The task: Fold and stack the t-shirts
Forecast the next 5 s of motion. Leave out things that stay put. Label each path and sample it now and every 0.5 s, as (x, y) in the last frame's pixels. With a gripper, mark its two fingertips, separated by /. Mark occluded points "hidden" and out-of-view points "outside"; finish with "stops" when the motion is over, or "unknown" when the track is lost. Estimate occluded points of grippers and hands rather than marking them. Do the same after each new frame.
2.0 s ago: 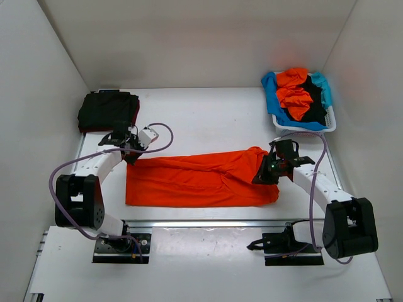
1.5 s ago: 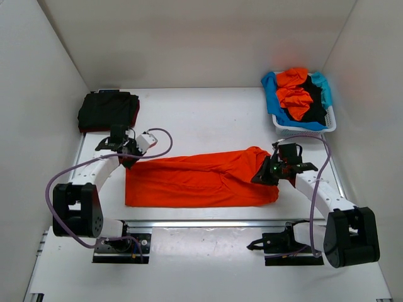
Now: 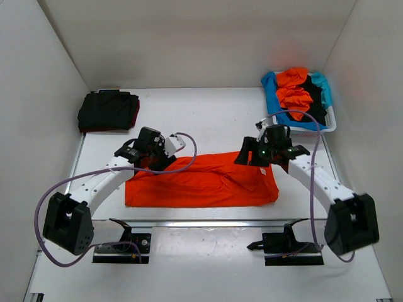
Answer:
orange t-shirt: (205, 180) (205, 180) (204, 180) (203, 181) (203, 182) (203, 181) (203, 181) (207, 181) (207, 181) (207, 177) (198, 164)
robot's left gripper: (156, 156)/(164, 167) (150, 163)/(159, 173) (150, 162)/(159, 173) (151, 161)/(160, 172) (152, 157)/(162, 170) (117, 161)/(133, 168) (109, 165)/(124, 173) (111, 162)/(126, 171) (117, 156)/(132, 164) (119, 168)/(119, 168) (102, 163)/(113, 168)
robot's right gripper: (235, 162)/(249, 164) (228, 166)/(239, 167) (228, 172)/(229, 172) (219, 184)/(226, 184) (232, 163)/(243, 165) (248, 164)/(261, 171) (257, 165)/(258, 166) (257, 159)/(273, 168) (258, 157)/(277, 164) (258, 149)/(260, 149) (236, 117)/(251, 118)

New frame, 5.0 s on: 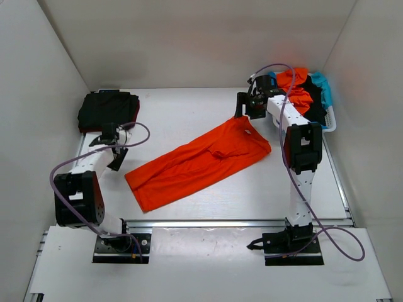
orange t-shirt: (198, 164) (198, 164) (194, 164) (193, 164) (195, 163) (198, 162) (200, 162) (202, 162) (208, 162) stops
robot's left gripper: (102, 163)/(113, 168) (125, 161)/(134, 166) (135, 174)/(136, 175) (146, 191)/(148, 193) (171, 203)/(174, 206) (154, 189)/(159, 191) (150, 185)/(159, 188) (156, 186)/(165, 191) (156, 186)/(166, 191) (162, 188)/(171, 194) (162, 188)/(171, 193)
robot's right gripper: (236, 117)/(251, 118) (256, 148)/(266, 150) (253, 141)/(256, 141) (237, 125)/(240, 126) (221, 112)/(234, 113) (228, 132)/(251, 130) (211, 213)/(228, 212) (202, 214)/(217, 216) (226, 212)/(227, 213) (229, 206)/(241, 209) (200, 186)/(211, 185)

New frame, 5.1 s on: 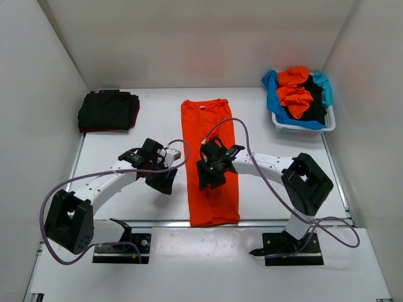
orange t-shirt: (210, 162) (210, 162) (212, 163) (212, 163) (212, 163) (212, 163) (212, 163) (212, 163) (212, 161) (211, 154) (210, 147)
robot's left gripper: (162, 188)/(171, 193) (162, 188)/(171, 193) (163, 188)/(172, 194) (166, 191)/(175, 197) (186, 212)/(194, 217) (191, 226)/(199, 229) (190, 227)/(198, 228) (195, 226)/(200, 226) (199, 220)/(199, 220) (197, 192)/(198, 192) (190, 155)/(191, 155)
robot's right gripper: (201, 189)/(211, 187) (200, 191)/(204, 190) (208, 196)/(209, 196) (205, 192)/(213, 192) (237, 214)/(245, 215) (238, 214)/(246, 216) (236, 217)/(244, 219) (237, 220)/(245, 223) (238, 219)/(239, 220) (230, 181)/(232, 181) (227, 145)/(228, 145)

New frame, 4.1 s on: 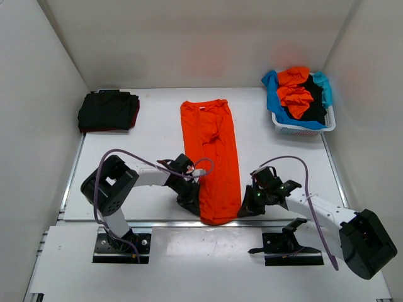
orange t-shirt: (212, 160) (211, 153) (210, 146) (210, 138) stops
robot's left gripper: (199, 214)/(200, 214) (197, 185)/(197, 185) (191, 154)/(191, 153) (192, 142)/(192, 142) (180, 137)/(194, 134) (167, 132)/(182, 131) (157, 145)/(173, 143) (156, 145)/(171, 142) (155, 145)/(170, 142) stops
robot's right gripper: (238, 214)/(239, 215) (230, 171)/(232, 171) (226, 143)/(228, 144) (227, 138)/(228, 138) (224, 128)/(231, 129) (210, 152)/(211, 152) (208, 148)/(209, 148) (210, 155)/(211, 154) (210, 148)/(211, 148) (207, 140)/(209, 139) (212, 125)/(213, 124)

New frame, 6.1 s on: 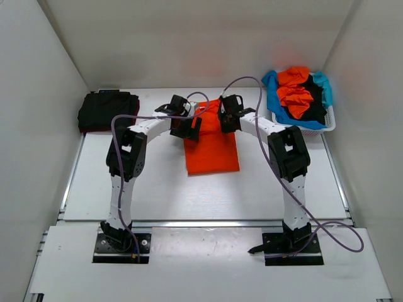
orange t-shirt: (210, 138) (210, 138) (210, 138) (209, 138) (207, 144) (201, 157) (198, 162) (196, 155) (193, 145) (196, 140) (197, 139)
robot's left gripper: (184, 137)/(198, 141) (175, 139)/(191, 141) (180, 171)/(195, 170) (192, 172)/(196, 172) (186, 179)/(186, 179) (177, 191)/(177, 191) (174, 189)/(174, 189) (171, 155)/(171, 155) (171, 133)/(171, 133) (176, 124)/(176, 124) (169, 111)/(178, 108)
robot's right gripper: (223, 131)/(224, 131) (225, 143)/(237, 143) (231, 169)/(241, 172) (232, 166)/(237, 168) (233, 174)/(234, 174) (230, 189)/(231, 189) (224, 173)/(225, 173) (217, 144)/(218, 144) (214, 126)/(215, 127) (219, 122)/(220, 122) (225, 119)/(230, 122)

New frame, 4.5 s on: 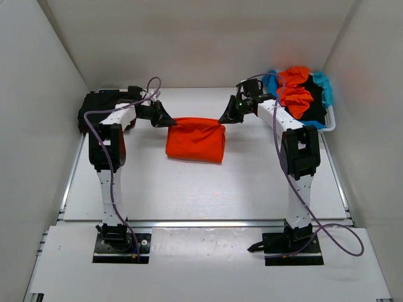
orange t-shirt: (196, 140) (197, 139) (197, 139) (196, 138) (193, 134) (193, 133) (193, 133) (192, 135) (190, 141) (188, 146) (187, 151)
robot's left gripper: (176, 124)/(176, 124) (169, 111)/(178, 107) (182, 115)/(185, 115) (185, 125)/(191, 124) (176, 116)/(189, 116) (163, 113)/(172, 114) (170, 144)/(178, 144) (171, 149)/(179, 151) (168, 162)/(177, 164) (170, 160)/(181, 162) (168, 135)/(176, 136)
robot's right gripper: (220, 122)/(220, 122) (225, 119)/(230, 122) (212, 118)/(213, 119) (218, 125)/(219, 126) (223, 129)/(225, 129) (217, 118)/(218, 118) (199, 111)/(200, 111) (198, 135)/(199, 135) (203, 150)/(205, 150) (205, 148)/(206, 148) (194, 154)/(195, 154)

